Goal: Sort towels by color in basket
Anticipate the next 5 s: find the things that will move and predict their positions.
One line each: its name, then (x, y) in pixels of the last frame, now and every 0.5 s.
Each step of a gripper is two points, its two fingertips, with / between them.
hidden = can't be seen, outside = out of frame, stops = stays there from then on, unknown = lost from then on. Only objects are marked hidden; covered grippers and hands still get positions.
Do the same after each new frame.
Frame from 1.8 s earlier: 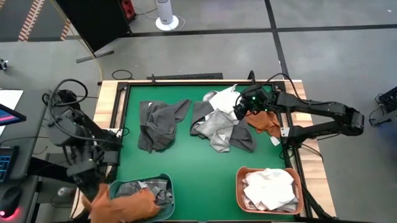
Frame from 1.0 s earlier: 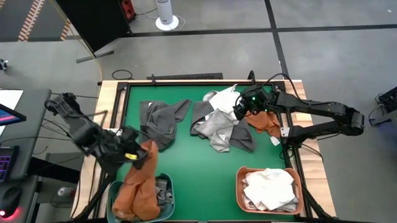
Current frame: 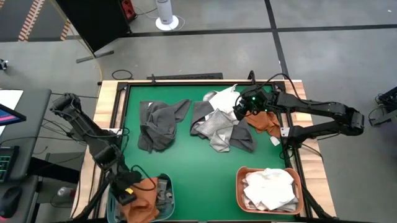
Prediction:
orange towel: (140, 201) (145, 200) (148, 199) (149, 200) (152, 200) (150, 201) (148, 201) (140, 205) stops
robot's left gripper: (121, 206)/(121, 206) (149, 179)/(149, 179) (157, 196)/(157, 196) (161, 198)/(161, 198) (160, 195)/(160, 195) (156, 193)/(159, 199) (148, 192)/(150, 198) (131, 205)/(137, 213) (130, 191)/(135, 198) (120, 195)/(122, 202) (128, 191)/(131, 198)

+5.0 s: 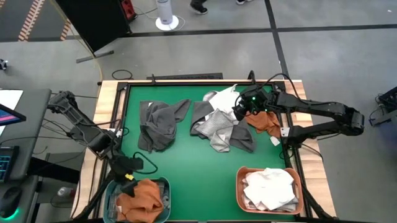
dark gray towel: (161, 123) (161, 123) (161, 123) (161, 123) (161, 123) (161, 123) (160, 123) (160, 123) (160, 123) (155, 127) (150, 131)
robot's left gripper: (128, 191)/(131, 198) (137, 184)/(141, 190) (137, 184)/(141, 190) (137, 184)/(141, 190) (143, 179)/(147, 184) (154, 161)/(159, 167) (160, 136)/(165, 144) (162, 132)/(160, 143) (154, 133)/(151, 142) (157, 139)/(157, 140) (145, 130)/(145, 130)
robot's right gripper: (232, 108)/(239, 102) (232, 109)/(238, 103) (231, 111)/(237, 106) (231, 111)/(237, 105) (230, 111)/(237, 105) (231, 112)/(237, 106) (229, 111)/(235, 105) (227, 117)/(232, 111) (226, 120)/(232, 114) stops

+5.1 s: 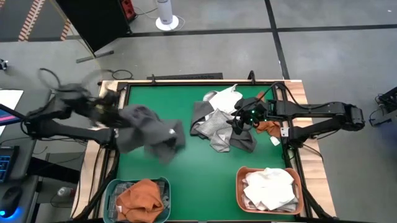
dark gray towel: (150, 132) (130, 116) (114, 139) (111, 152) (109, 162) (110, 171) (121, 179) (131, 188) (138, 192) (145, 196) (149, 196)
robot's left gripper: (135, 125)/(135, 126) (105, 103)/(103, 103) (91, 131)/(89, 131) (47, 129)/(44, 128) (72, 141)/(70, 140) (78, 168)/(76, 167) (104, 206)/(103, 206) (128, 184)/(128, 185) (146, 190)/(146, 192) (157, 201)/(156, 203) (158, 200)/(158, 201)
robot's right gripper: (226, 122)/(231, 115) (228, 120)/(233, 113) (231, 116)/(238, 112) (232, 116)/(240, 115) (233, 115)/(241, 114) (233, 115)/(241, 113) (233, 115)/(241, 113) (232, 117)/(240, 113) stops

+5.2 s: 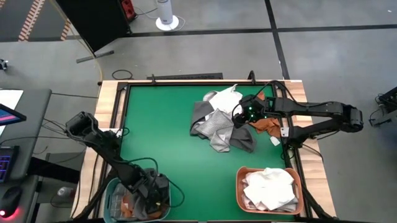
robot's left gripper: (157, 194)/(157, 196) (157, 191)/(157, 199) (155, 203)/(154, 213) (145, 182)/(145, 192) (131, 158)/(134, 165) (134, 173)/(136, 179) (139, 174)/(141, 180) (141, 186)/(142, 193) (141, 187)/(142, 195) (141, 184)/(142, 191) (134, 181)/(135, 187)

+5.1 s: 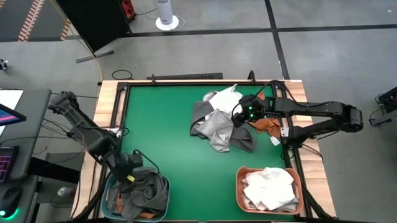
robot's left gripper: (133, 179)/(135, 186) (130, 158)/(134, 163) (137, 169)/(141, 172) (141, 174)/(141, 175) (137, 179)/(137, 179) (135, 193)/(135, 193) (138, 190)/(138, 190) (136, 188)/(137, 191) (130, 183)/(132, 188) (144, 176)/(145, 182) (145, 196)/(144, 202)
robot's right gripper: (231, 119)/(238, 115) (227, 121)/(234, 116) (226, 127)/(232, 122) (227, 127)/(233, 122) (227, 127)/(233, 122) (231, 127)/(237, 121) (233, 125)/(240, 120) (233, 125)/(240, 120) (230, 123)/(237, 118) stops

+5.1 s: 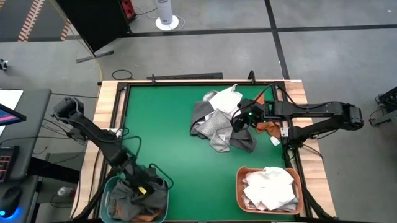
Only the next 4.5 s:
orange towel: (139, 203) (141, 194) (140, 190) (140, 191) (141, 192) stops
dark gray towel: (140, 195) (143, 184) (142, 182) (143, 184) stops
teal basket: (135, 201) (136, 194) (135, 190) stops
robot's left gripper: (145, 194)/(145, 201) (145, 182)/(147, 189) (148, 177)/(147, 185) (151, 186)/(147, 194) (160, 195)/(154, 202) (156, 193)/(151, 201) (146, 166)/(145, 174) (143, 164)/(143, 171) (143, 158)/(144, 164) (138, 157)/(141, 162)

